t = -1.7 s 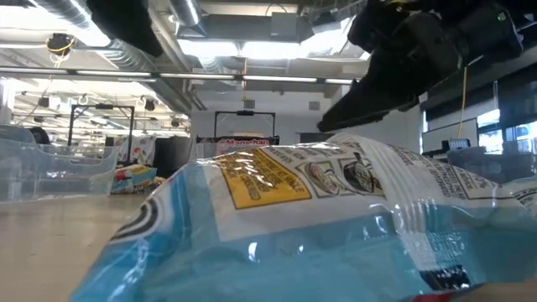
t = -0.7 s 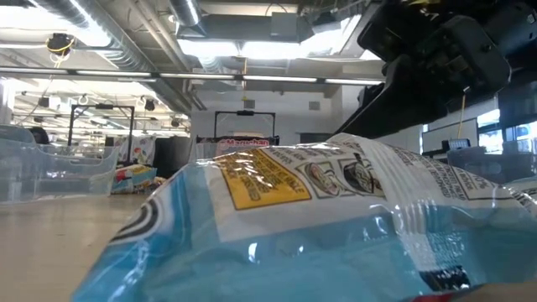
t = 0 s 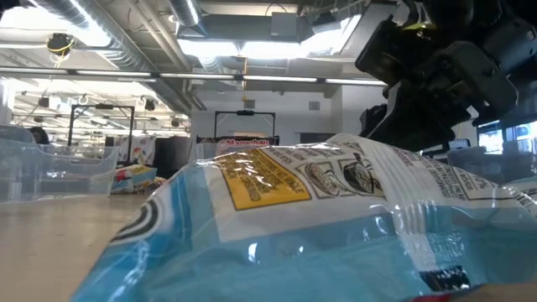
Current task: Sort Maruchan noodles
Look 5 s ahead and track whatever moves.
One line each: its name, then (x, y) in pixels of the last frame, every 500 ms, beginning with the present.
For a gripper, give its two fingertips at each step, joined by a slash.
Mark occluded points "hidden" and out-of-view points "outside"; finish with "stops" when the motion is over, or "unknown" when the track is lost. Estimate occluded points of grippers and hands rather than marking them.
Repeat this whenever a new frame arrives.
black Maruchan Fire Noodle packet: hidden hidden hidden hidden (46, 122) (76, 99) (125, 59) (166, 28) (180, 34) (194, 39) (214, 72)
robot's left gripper: outside outside outside outside outside (49, 19)/(49, 19) outside outside outside outside outside
robot's right gripper: (347, 169)/(337, 172) (342, 167)/(334, 169) (342, 167)/(333, 168) (341, 166)/(333, 168) (337, 164)/(331, 165) (321, 135)/(316, 143) (289, 132)/(287, 144) (243, 44)/(239, 76) (223, 15)/(221, 49) (222, 45)/(222, 55) (240, 103)/(242, 105)

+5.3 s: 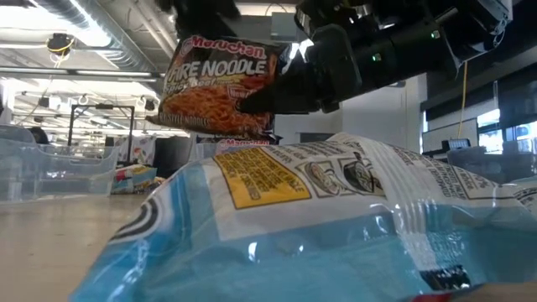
black Maruchan Fire Noodle packet: (220, 88) (222, 93) (223, 93) (233, 80) (246, 82) (246, 122) (247, 144) (242, 158) (240, 160) stops
robot's left gripper: (242, 49)/(241, 24) (229, 99)/(227, 82) (222, 101)/(221, 92) (224, 83)/(223, 76) (242, 86)/(242, 84) (241, 131)/(241, 130) (246, 154)/(247, 153) (240, 163)/(242, 164) (243, 146)/(246, 148) (244, 136)/(247, 140) (224, 89)/(224, 91)
robot's right gripper: (241, 108)/(244, 109) (244, 114)/(246, 115) (243, 111)/(245, 113) (261, 79)/(264, 86) (338, 82)/(333, 87) (355, 99)/(350, 101) (353, 99)/(349, 100) (353, 99)/(349, 100) (353, 99)/(349, 100) (353, 99)/(349, 101) (354, 105)/(349, 105)

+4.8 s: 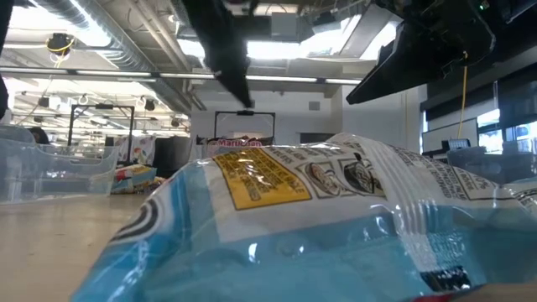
robot's left gripper: (245, 103)/(248, 107) (165, 88)/(159, 85) (140, 104)/(123, 91) (201, 49)/(202, 39) (161, 82)/(168, 87) (133, 118)/(142, 125) (138, 135)/(147, 142) (130, 156)/(138, 163) (147, 174)/(154, 180) (171, 177)/(176, 181) (180, 139)/(185, 141)
robot's right gripper: (354, 100)/(350, 101) (345, 98)/(342, 100) (333, 103)/(331, 106) (330, 109)/(329, 111) (329, 110)/(329, 110) (330, 113)/(331, 112) (332, 114)/(330, 112) (314, 127)/(318, 121) (307, 138)/(310, 133) (311, 142)/(313, 137) (318, 150)/(319, 145)

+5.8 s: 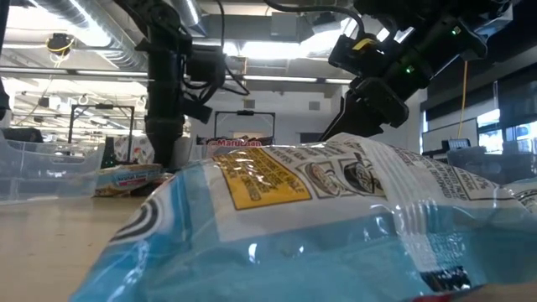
black Maruchan Fire Noodle packet: (161, 185) (159, 185) (157, 185) (154, 185) (149, 186) (144, 188) (135, 191) (122, 195) (113, 198) (127, 198) (163, 198)
blue and yellow noodle packet: (127, 180) (118, 180) (109, 181) (101, 181) stops
robot's left gripper: (167, 163)/(166, 168) (145, 173)/(142, 180) (120, 163)/(114, 171) (158, 163)/(160, 169) (153, 176)/(156, 182) (154, 178)/(156, 184) (135, 179)/(132, 186) (158, 177)/(149, 179) (119, 139)/(103, 124) (118, 188)/(100, 194) (160, 187)/(142, 199)
robot's right gripper: (318, 150)/(319, 145) (318, 150)/(319, 145) (318, 150)/(319, 145) (318, 150)/(319, 145) (320, 158)/(321, 152) (321, 159)/(321, 153) (320, 158)/(322, 153) (332, 142)/(328, 144) (312, 109)/(311, 117) (256, 128)/(266, 141) (232, 155)/(246, 165)

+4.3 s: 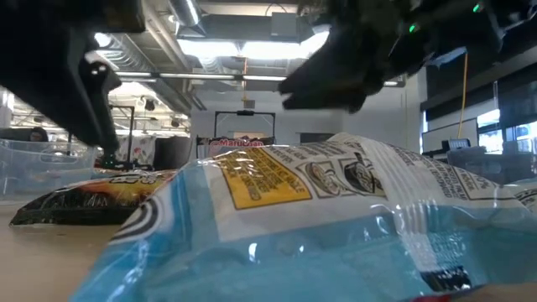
black Maruchan Fire Noodle packet: (113, 198) (149, 198) (163, 196) (157, 195) (153, 195) (153, 195) (153, 195) (154, 195) (154, 195) (147, 190) (139, 180)
blue and white noodle packet: (319, 228) (319, 228) (319, 228) (327, 229) (332, 230) (332, 230) (332, 230) (332, 230) (332, 230) (344, 232) (352, 232)
robot's left gripper: (112, 155)/(95, 151) (146, 193)/(130, 205) (171, 185)/(158, 197) (129, 167)/(117, 175) (146, 162)/(139, 169) (165, 159)/(164, 163) (164, 162)/(161, 159) (163, 187)/(166, 178) (169, 188)/(173, 176) (167, 194)/(172, 175) (159, 188)/(165, 160)
robot's right gripper: (277, 97)/(283, 112) (235, 156)/(247, 167) (237, 177)/(250, 186) (261, 186)/(265, 199) (254, 161)/(261, 172) (256, 162)/(267, 178) (258, 162)/(266, 178) (253, 167)/(266, 178) (246, 175)/(258, 181) (246, 187)/(254, 181) (249, 192)/(257, 183)

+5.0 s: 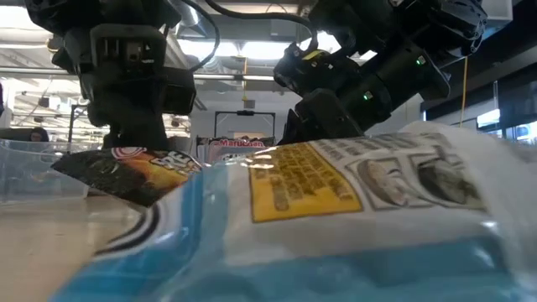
black Maruchan Fire Noodle packet: (139, 180) (147, 171) (138, 181) (129, 191) (128, 193) (128, 193) (132, 191) (153, 184) (163, 176) (170, 167) (175, 161)
blue and white noodle packet: (352, 232) (344, 230) (344, 230) (344, 230) (344, 230) (344, 230) (342, 229) (336, 225) stops
robot's left gripper: (159, 188)/(165, 160) (146, 171)/(152, 136) (115, 193)/(116, 170) (128, 178)/(107, 160) (149, 121)/(111, 113) (129, 173)/(143, 139) (125, 211)/(148, 183) (162, 208)/(180, 177) (181, 189)/(197, 158) (191, 181)/(209, 145) (207, 171)/(222, 143)
robot's right gripper: (249, 192)/(257, 183) (255, 202)/(262, 191) (256, 202)/(264, 191) (255, 200)/(263, 190) (255, 199)/(263, 190) (258, 198)/(267, 187) (252, 175)/(259, 172) (254, 192)/(260, 183) (269, 182)/(266, 167) (268, 180)/(269, 161) (267, 177)/(270, 159)

